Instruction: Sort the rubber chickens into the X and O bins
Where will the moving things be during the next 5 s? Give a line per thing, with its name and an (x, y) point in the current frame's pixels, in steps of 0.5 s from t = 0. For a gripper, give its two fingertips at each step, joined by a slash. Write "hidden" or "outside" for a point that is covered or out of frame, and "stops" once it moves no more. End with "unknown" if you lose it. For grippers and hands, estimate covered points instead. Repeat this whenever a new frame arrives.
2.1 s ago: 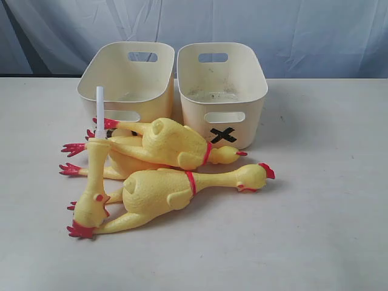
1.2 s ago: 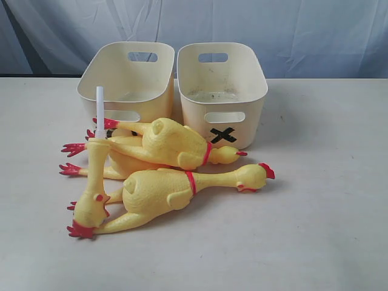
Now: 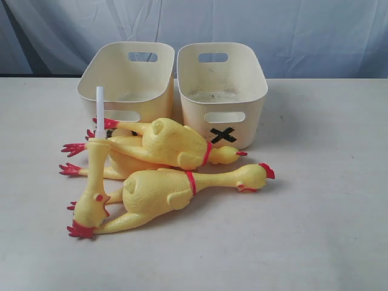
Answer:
robot's right gripper: outside outside outside outside outside (336, 140)/(336, 140) (262, 143)/(262, 143) (206, 155)/(206, 155) (175, 150)/(200, 120) (164, 148)/(187, 123) (168, 152)/(191, 129)

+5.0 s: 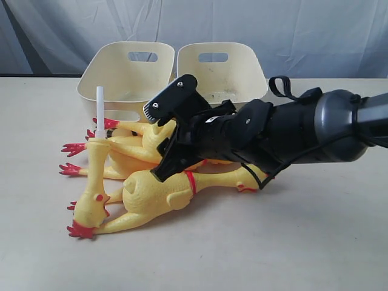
robot's right gripper: (168, 152)/(191, 129) (167, 155)/(185, 137) (174, 156)/(174, 156) (164, 149)/(164, 149) (157, 133)/(160, 130) (146, 145)/(167, 127) (146, 152)/(166, 131) (163, 146)/(184, 117) (182, 151)/(200, 122) (172, 149)/(190, 121) (175, 149)/(185, 133)

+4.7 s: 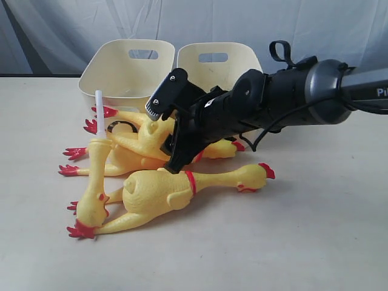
headless rubber chicken body: (158, 139) (155, 141) (156, 143) (149, 127) (145, 80) (169, 55) (209, 56) (216, 71) (214, 89) (213, 108) (213, 108)
rubber chicken head with white tube: (95, 181) (95, 181) (95, 184) (90, 186) (83, 194) (80, 198) stops
robot's right gripper: (171, 152)/(188, 124) (175, 149)/(185, 134) (176, 152)/(182, 141) (169, 136)/(176, 125) (169, 94)/(177, 84) (202, 36)/(213, 30) (226, 59)/(236, 57) (213, 65)/(247, 60) (191, 56)/(226, 52) (178, 144)/(202, 122) (195, 166)/(216, 141)

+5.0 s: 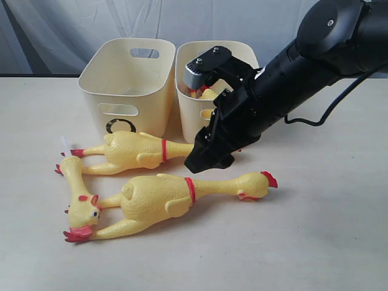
rubber chicken head with white tube: (79, 198) (79, 198) (79, 198) (79, 198) (79, 198) (79, 198) (79, 198) (79, 198) (78, 197) (76, 198) (69, 192)
robot's left gripper: outside outside outside outside (7, 123)/(13, 122) (40, 162)/(67, 153) (57, 193)/(83, 185) (61, 190)/(87, 178) (68, 197)/(90, 187) (75, 194)/(86, 189) (75, 198)/(86, 193)
robot's right gripper: (195, 166)/(216, 141) (214, 165)/(214, 165) (237, 183)/(237, 182) (239, 153)/(239, 153) (261, 135)/(262, 135) (277, 126)/(277, 125) (278, 128)/(279, 128) (278, 130)/(279, 130) (277, 130)/(278, 130) (277, 131)/(277, 130) (279, 151)/(279, 150)

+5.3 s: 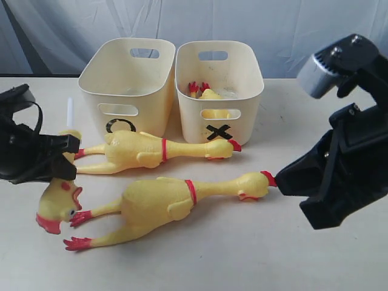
rubber chicken head with white tube: (62, 184) (106, 57) (170, 36) (206, 38) (211, 51) (211, 63) (212, 75) (212, 83) stops
robot's left gripper: (65, 176)/(76, 173) (109, 37)/(120, 34) (173, 22)/(183, 22) (206, 22)/(216, 22) (208, 40)/(219, 40) (211, 43)/(227, 43) (231, 53)/(240, 56) (201, 109)/(202, 110) (170, 112)/(176, 128) (159, 111)/(169, 128) (140, 145)/(152, 161)
robot's right gripper: (284, 183)/(284, 182) (287, 184)/(287, 184) (286, 184)/(286, 183) (286, 183)/(286, 183) (290, 180)/(291, 179) (291, 179)/(291, 179) (291, 179)/(291, 179) (291, 179)/(291, 179) (291, 179)/(291, 179) (291, 179)/(291, 179) (291, 187)/(291, 187)

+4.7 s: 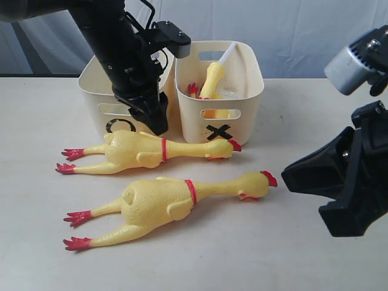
whole rubber chicken: (168, 204) (168, 204) (168, 204) (168, 204) (168, 204) (168, 205) (168, 206) (161, 204) (153, 188) (148, 119) (143, 50)
robot's left gripper: (153, 114)/(163, 131) (133, 163)/(144, 180) (144, 174)/(150, 194) (157, 168)/(161, 196) (152, 174)/(156, 203) (153, 169)/(160, 198) (153, 194)/(158, 212) (145, 208)/(149, 224) (142, 177)/(149, 192) (131, 108)/(143, 123) outside/(141, 5)
robot's right gripper: (291, 179)/(291, 179) (290, 187)/(290, 187) (290, 187)/(290, 187) (290, 188)/(290, 188) (291, 191)/(291, 191) stops

